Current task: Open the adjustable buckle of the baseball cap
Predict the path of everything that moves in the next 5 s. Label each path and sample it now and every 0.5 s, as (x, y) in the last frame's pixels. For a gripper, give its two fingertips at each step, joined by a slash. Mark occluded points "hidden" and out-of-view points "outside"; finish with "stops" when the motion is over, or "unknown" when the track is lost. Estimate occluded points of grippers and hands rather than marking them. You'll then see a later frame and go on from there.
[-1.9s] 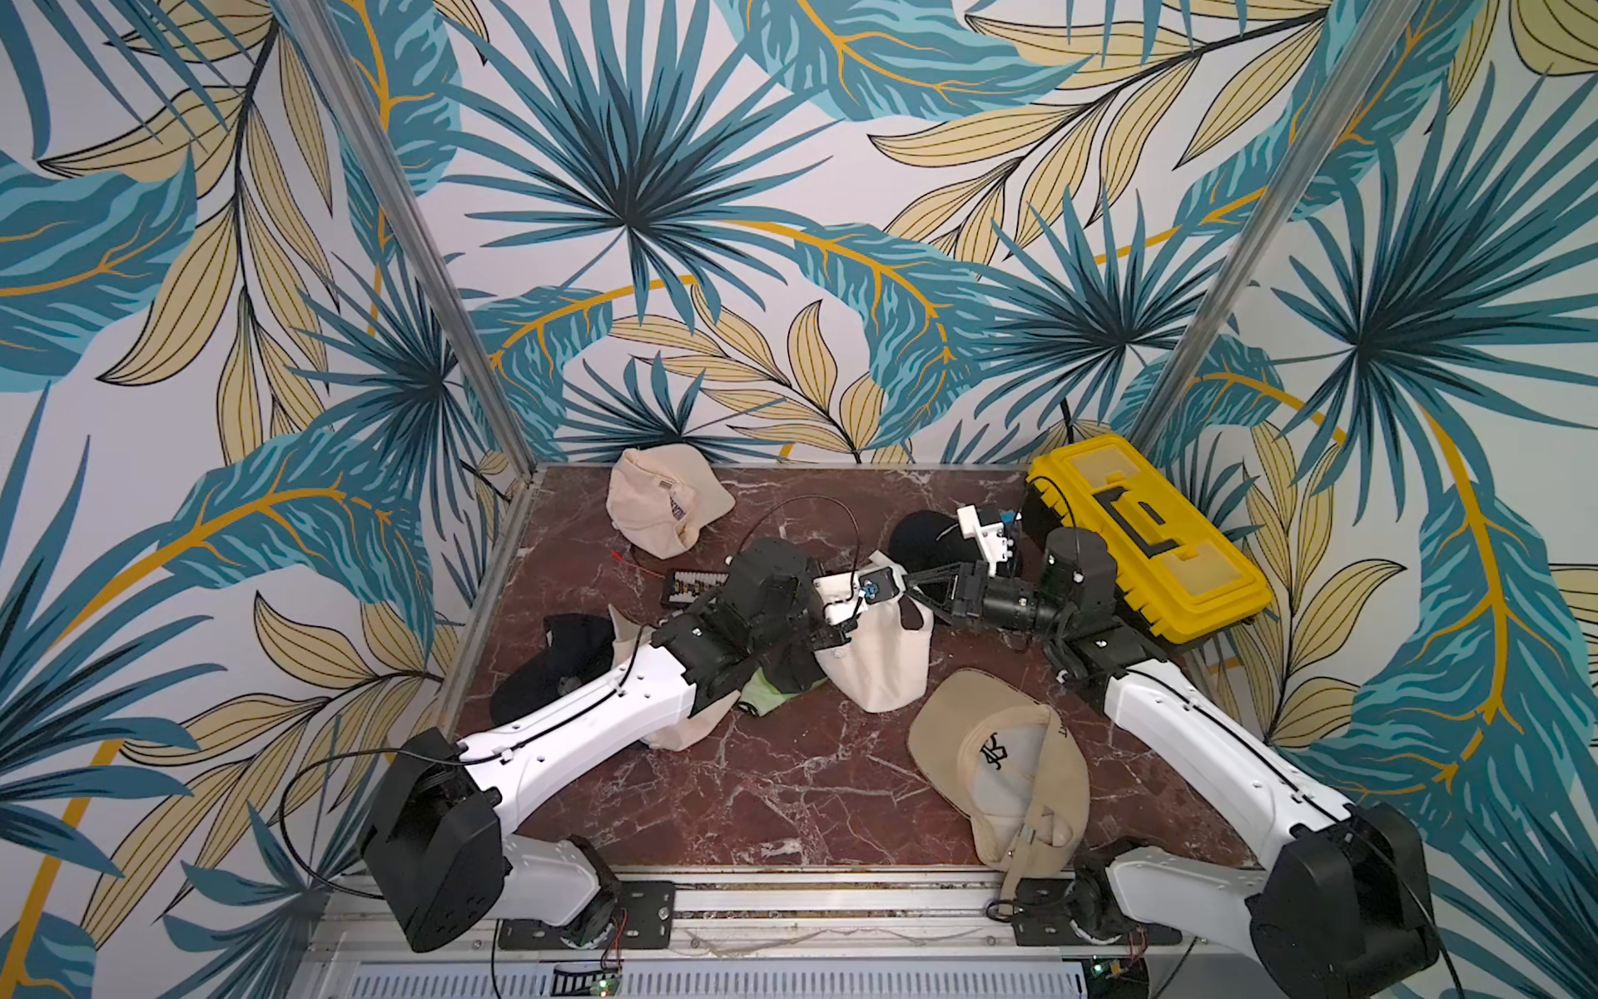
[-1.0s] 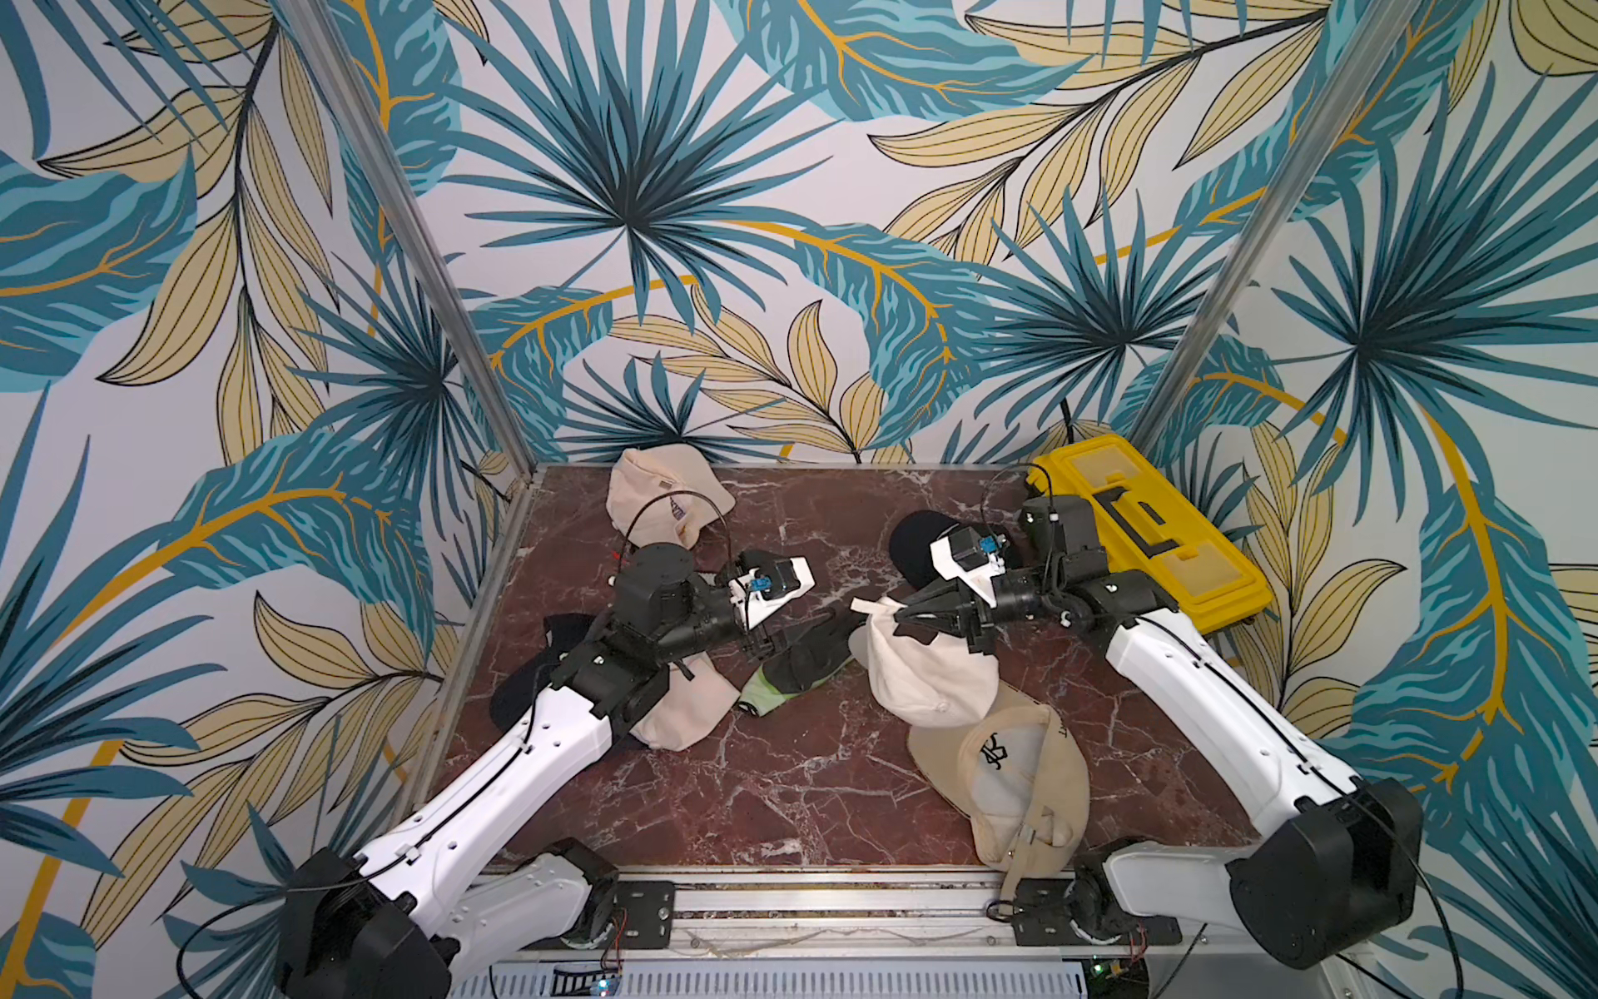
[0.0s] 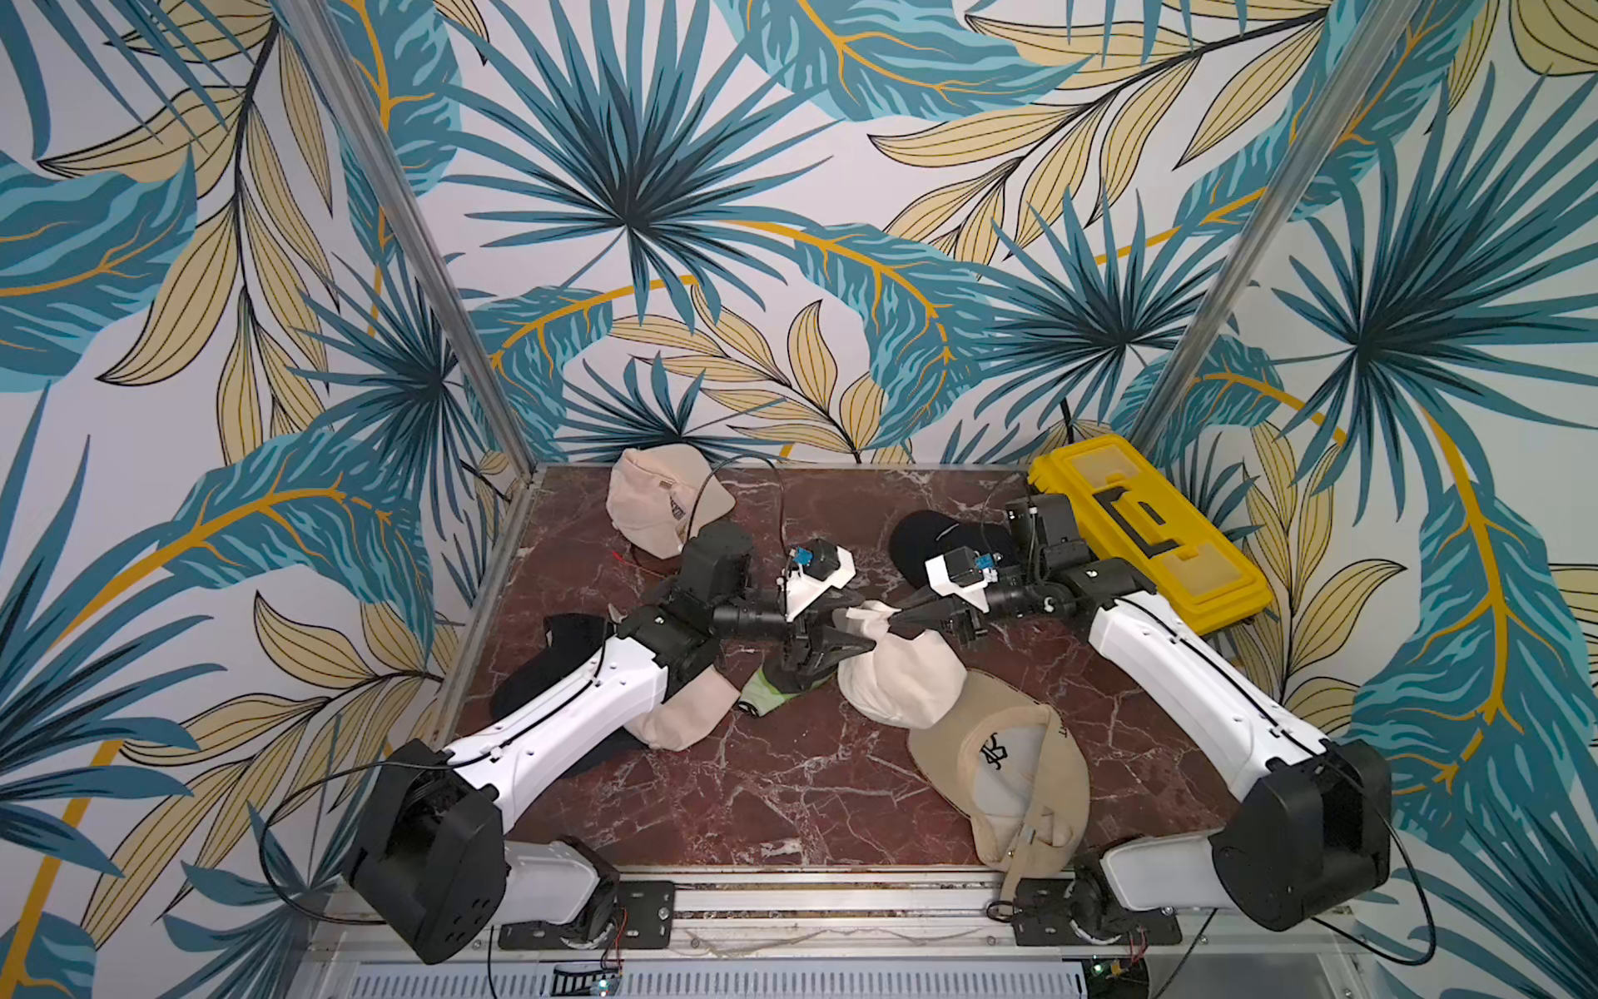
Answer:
cream baseball cap: (899, 669) (901, 667) (891, 677) (873, 649) (876, 647) (883, 651) stops
robot's left gripper: (863, 601)/(873, 643) (869, 602)/(876, 623) (872, 612)/(872, 613) (858, 589)/(859, 590) (862, 577)/(863, 578) stops
robot's right gripper: (888, 619)/(887, 615) (885, 611)/(884, 608) (890, 629)/(880, 593) (909, 600)/(922, 567) (884, 609)/(899, 578) (859, 605)/(871, 584) (867, 585)/(881, 569) (875, 580)/(886, 566) (872, 582)/(883, 567) (872, 570)/(880, 561) (884, 584)/(891, 575)

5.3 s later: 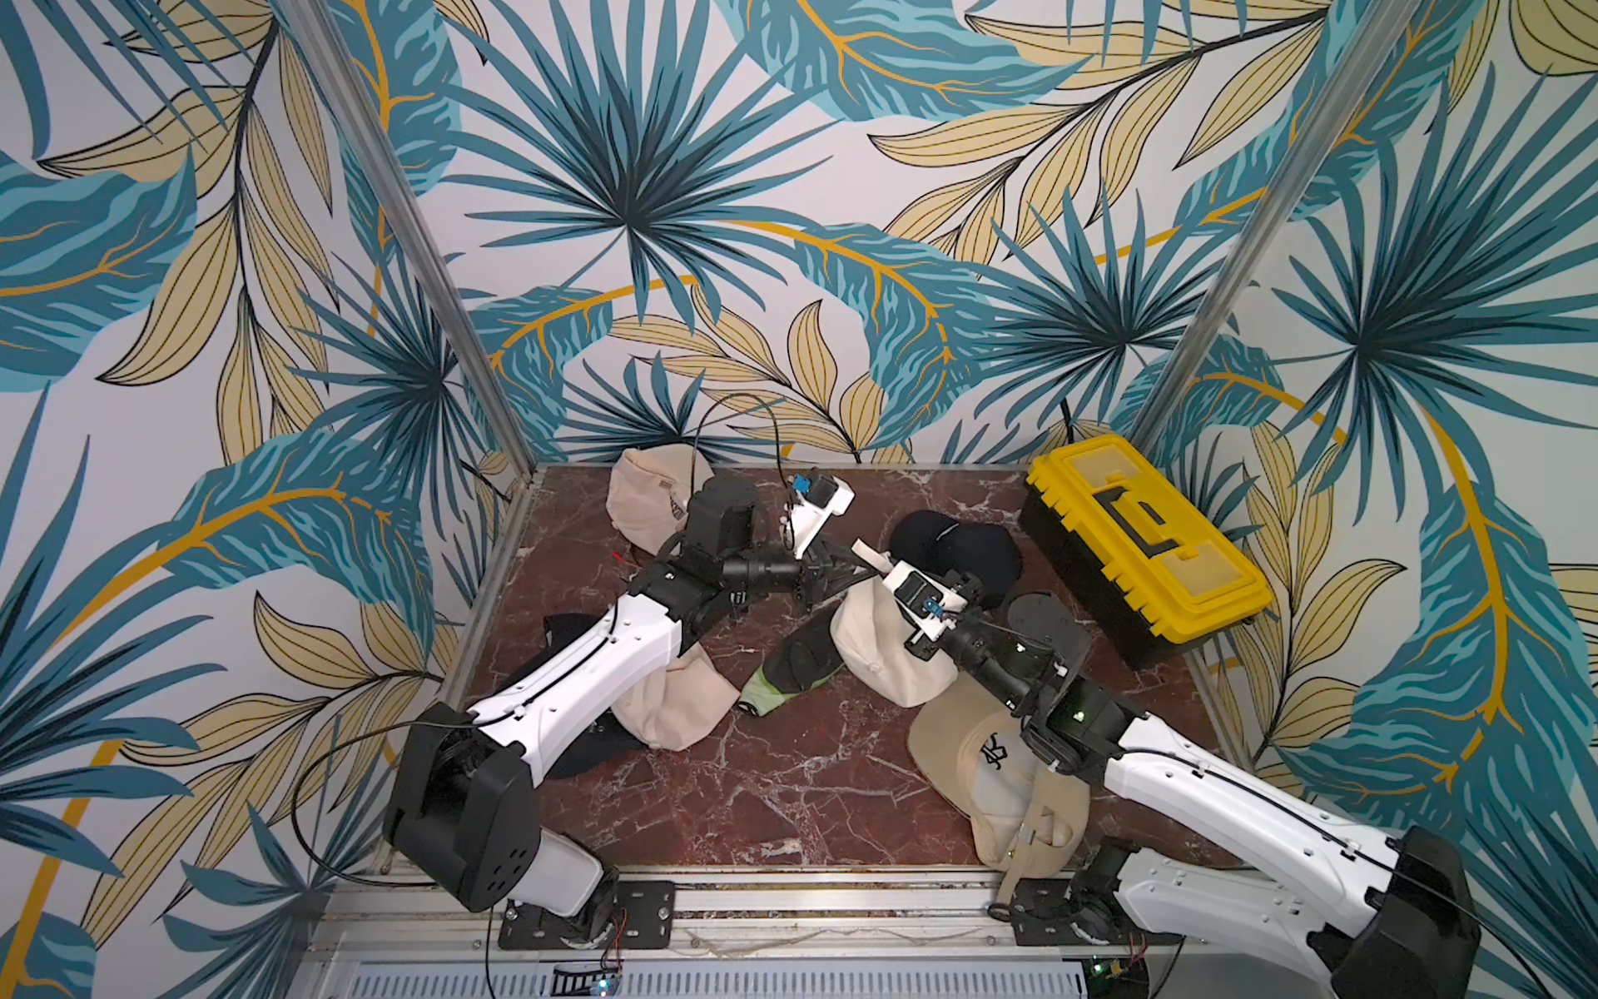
robot's left gripper: (854, 567)/(855, 567) (838, 541)/(839, 542) (853, 555)/(854, 556) (860, 561)/(860, 562) (864, 564)/(865, 565) (867, 564)/(868, 565) (869, 558)/(870, 559) (876, 568)/(876, 568) (878, 575)/(879, 576) stops
robot's right gripper: (894, 590)/(900, 582) (888, 596)/(906, 573) (869, 579)/(894, 549) (866, 569)/(882, 549) (868, 566)/(879, 552) (872, 559)/(879, 551) (879, 562)/(886, 554) (886, 577)/(893, 570) (890, 587)/(897, 579) (892, 594)/(900, 585) (898, 597)/(906, 587)

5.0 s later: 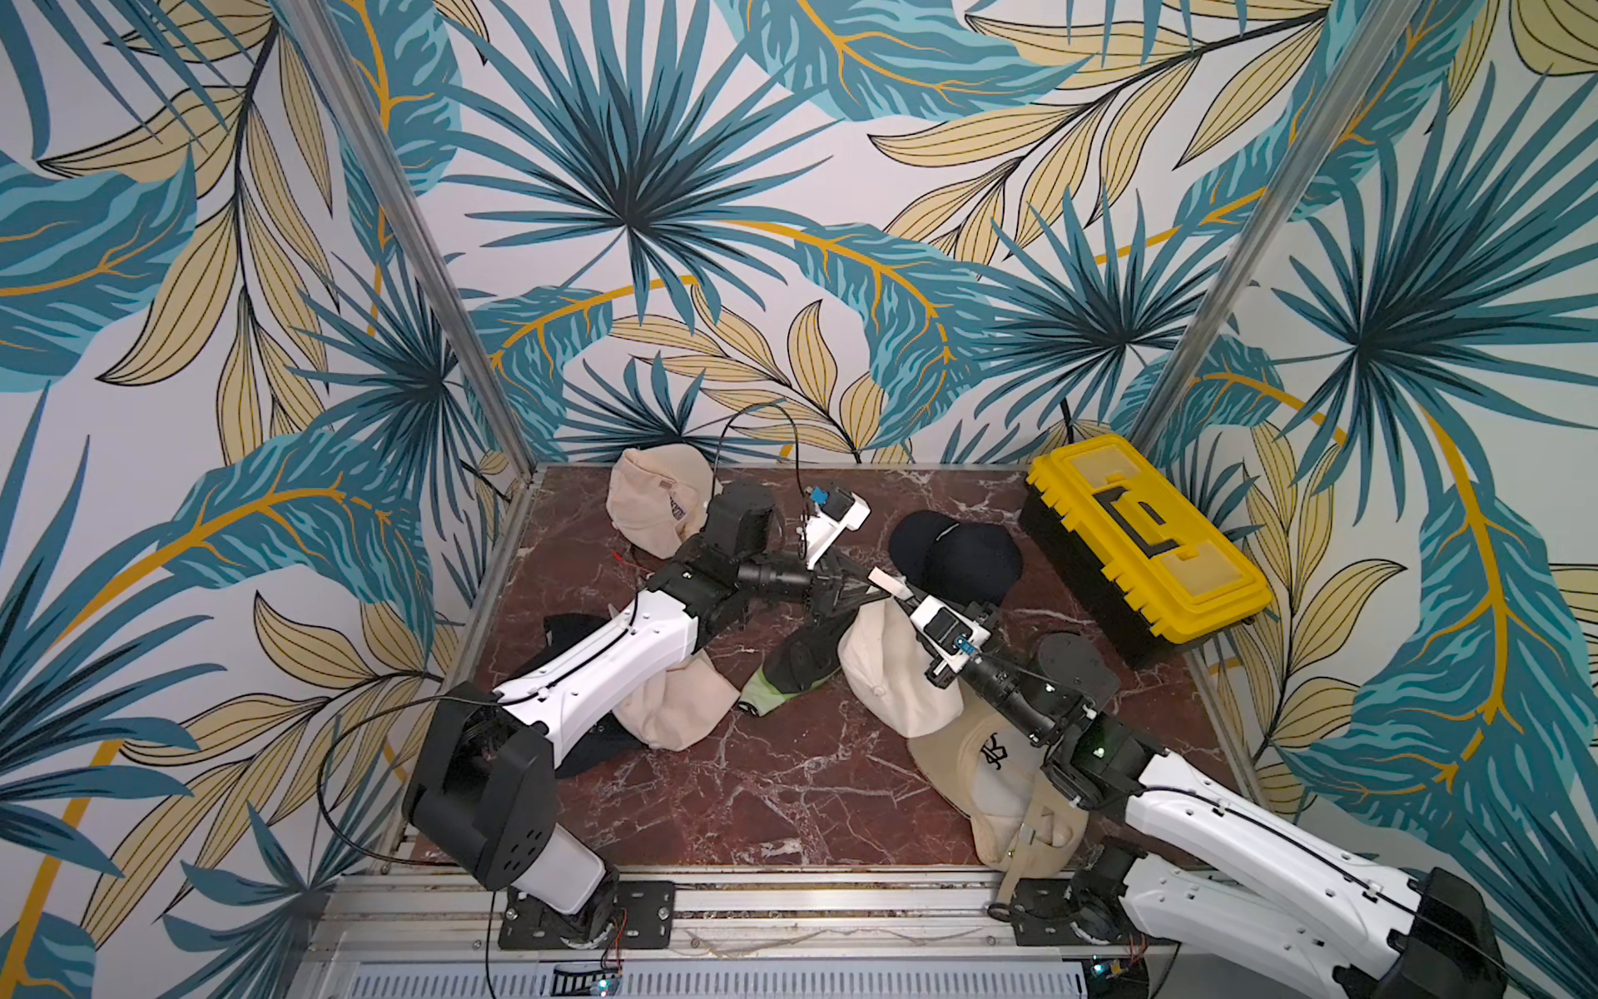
cream baseball cap: (899, 664) (899, 664) (899, 667) (897, 670) (877, 648) (846, 607) (848, 606) (856, 620) (862, 632) stops
robot's left gripper: (882, 582)/(883, 583) (884, 582)/(884, 583) (884, 583)/(884, 583) (887, 585)/(887, 585) (810, 528)/(810, 528) (822, 531)/(823, 532) (844, 539)/(845, 540) (853, 552)/(853, 553) (860, 562)/(862, 578) stops
robot's right gripper: (898, 597)/(906, 587) (900, 601)/(910, 590) (902, 603)/(912, 592) (906, 607)/(916, 595) (932, 604)/(952, 585) (912, 590)/(940, 565) (903, 575)/(926, 553) (880, 605)/(895, 580) (881, 597)/(881, 596) (881, 593)/(881, 592) (891, 564)/(891, 563)

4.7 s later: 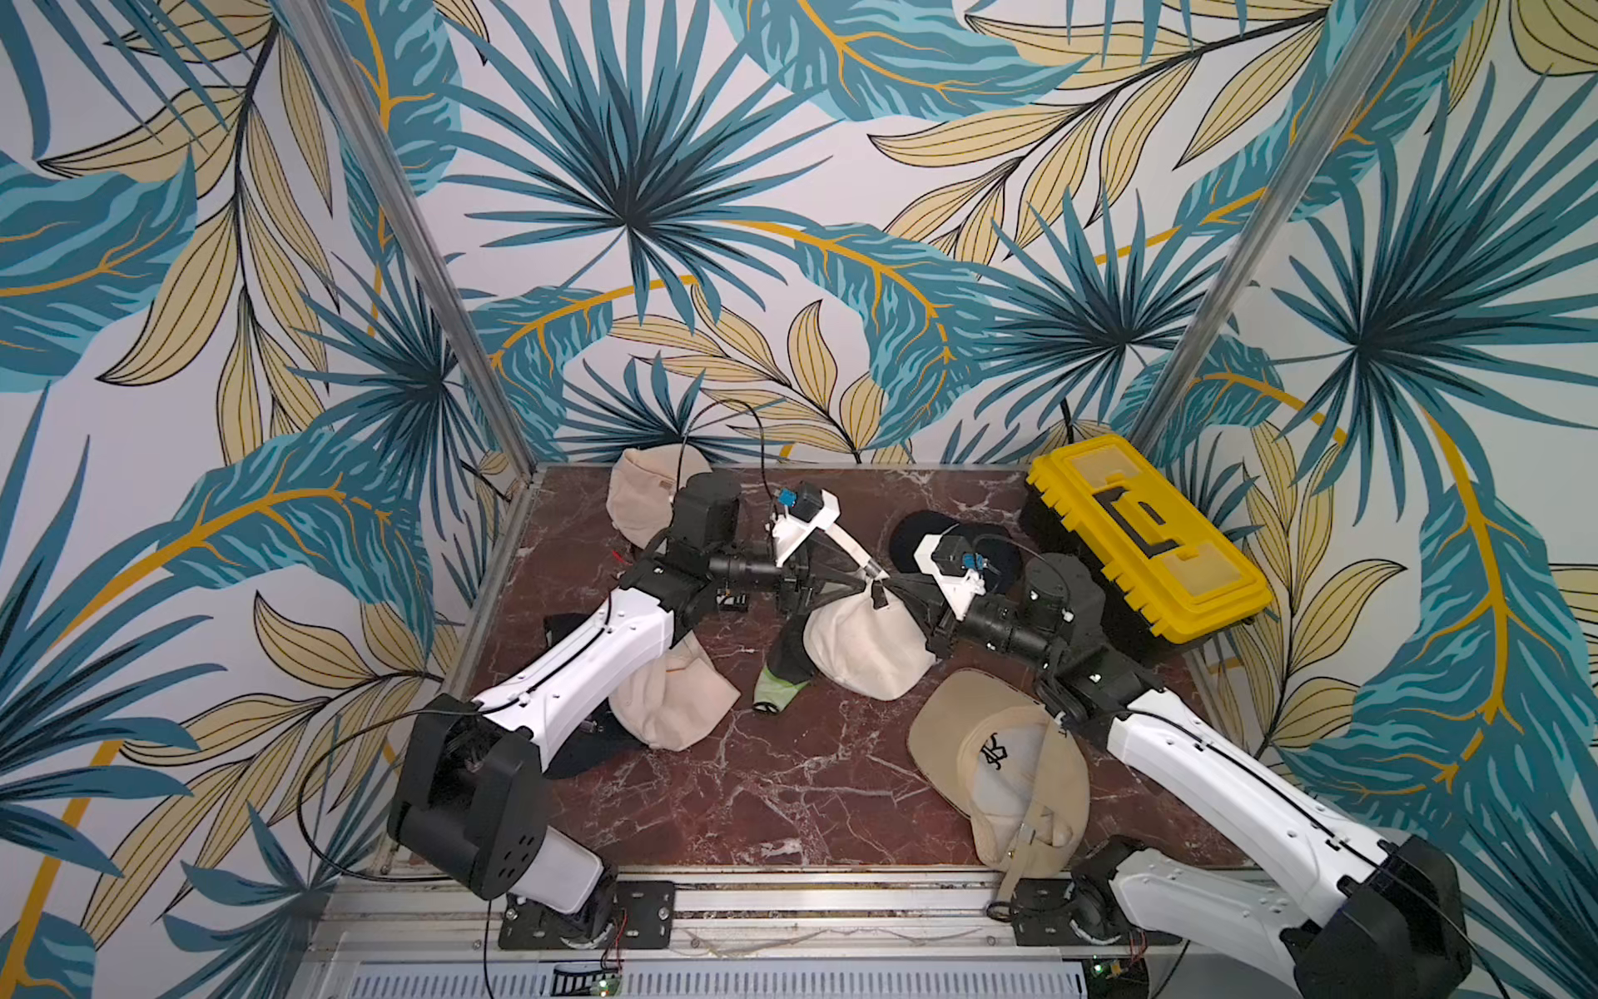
cream baseball cap: (869, 637) (872, 631) (876, 626) (865, 629) (851, 624) (840, 605) (827, 570) (814, 536) (806, 513) (795, 516) (768, 523)
robot's left gripper: (860, 565)/(864, 585) (862, 569)/(870, 590) (866, 558)/(875, 580) (875, 565)/(877, 569) (871, 558)/(872, 559) (865, 543)/(865, 544) (853, 517)/(854, 518) (830, 460)/(831, 461) (844, 460)/(845, 461) (858, 483)/(861, 487) (837, 467)/(860, 490)
robot's right gripper: (884, 580)/(885, 579) (890, 561)/(891, 561) (886, 561)/(887, 561) (883, 562)/(883, 562) (876, 569)/(877, 568) (885, 569)/(886, 569) (892, 589)/(912, 574) (933, 576)/(977, 563) stops

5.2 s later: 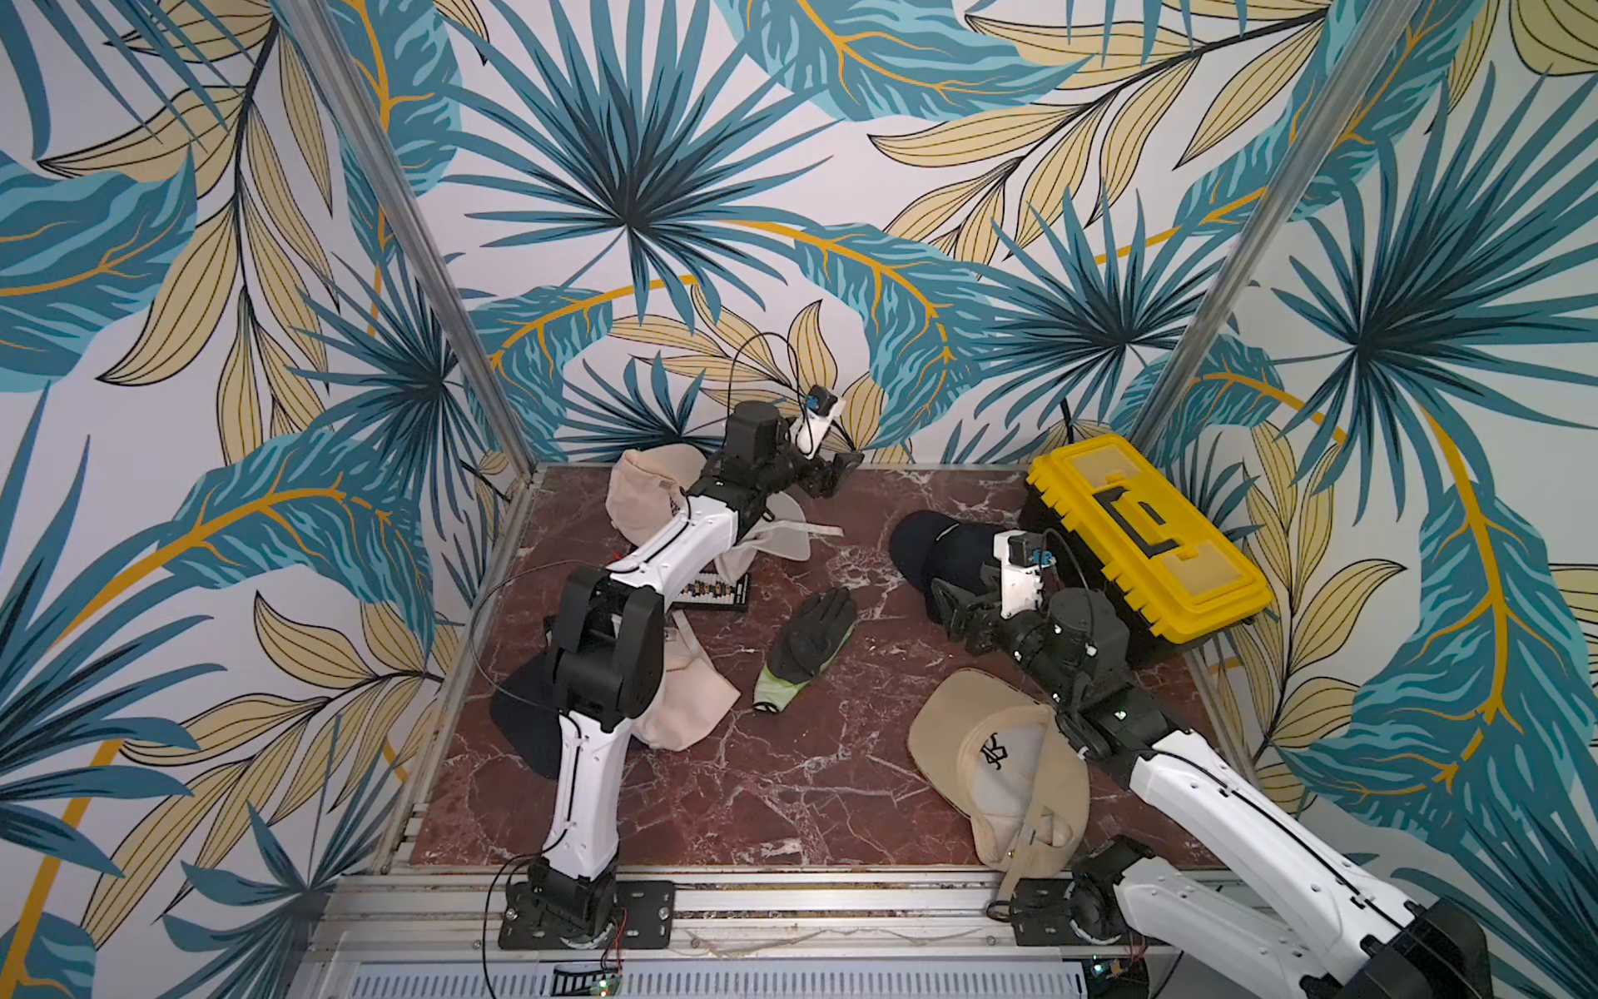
pale pink baseball cap: (664, 499) (664, 499) (664, 499) (664, 499) (664, 499) (662, 499) (649, 457) (684, 407) (783, 502) (816, 545) (819, 557)
robot's left gripper: (829, 430)/(860, 456) (713, 416)/(749, 416) (605, 452)/(646, 443) (587, 449)/(629, 449) (605, 446)/(640, 448) (627, 461)/(639, 461) (641, 409)/(642, 409) (663, 353)/(664, 353) (761, 442)/(763, 442) (808, 493)/(809, 494) (807, 498)/(808, 499)
robot's right gripper: (935, 582)/(980, 571) (924, 589)/(967, 575) (911, 595)/(950, 584) (909, 595)/(946, 587) (909, 594)/(945, 589) (915, 590)/(950, 583) (918, 589)/(954, 581) (915, 597)/(950, 583) (884, 590)/(911, 565) (864, 578)/(891, 557) (834, 569)/(859, 552)

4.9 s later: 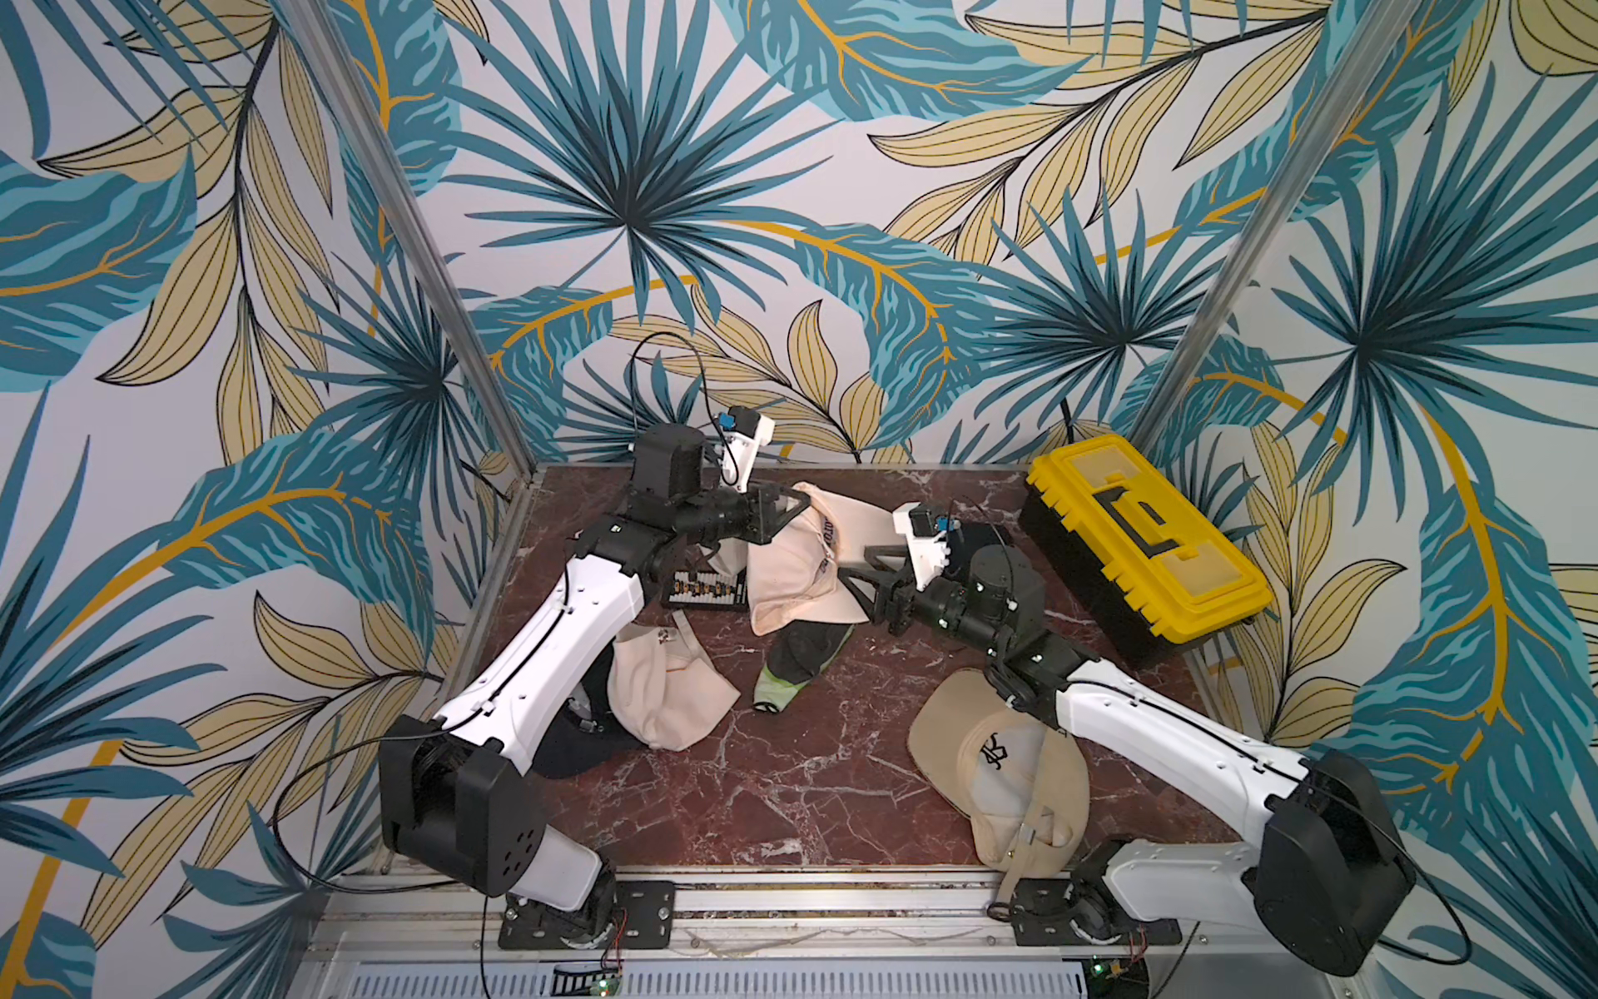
pale pink baseball cap: (819, 557) (819, 557) (839, 633) (860, 659) (872, 684) (886, 691) (889, 687) (892, 687) (892, 684) (896, 655) (903, 643)
robot's left gripper: (807, 499)/(808, 500) (807, 498)/(808, 498) (794, 496)/(818, 502) (822, 531)/(838, 552) (829, 579)/(837, 612) (864, 619)/(865, 658) (876, 629)/(880, 664) (877, 630)/(881, 654) (881, 633)/(882, 634) (877, 602)/(878, 603) (875, 587)/(876, 588)
robot's right gripper: (840, 571)/(864, 553) (820, 570)/(828, 564) (827, 599)/(828, 598) (865, 624)/(865, 623) (882, 656)/(882, 655) (899, 649)/(899, 648) (894, 649)/(894, 648) (895, 640)/(895, 639) (887, 622)/(894, 594) (913, 587)/(928, 573) (920, 557)/(936, 560)

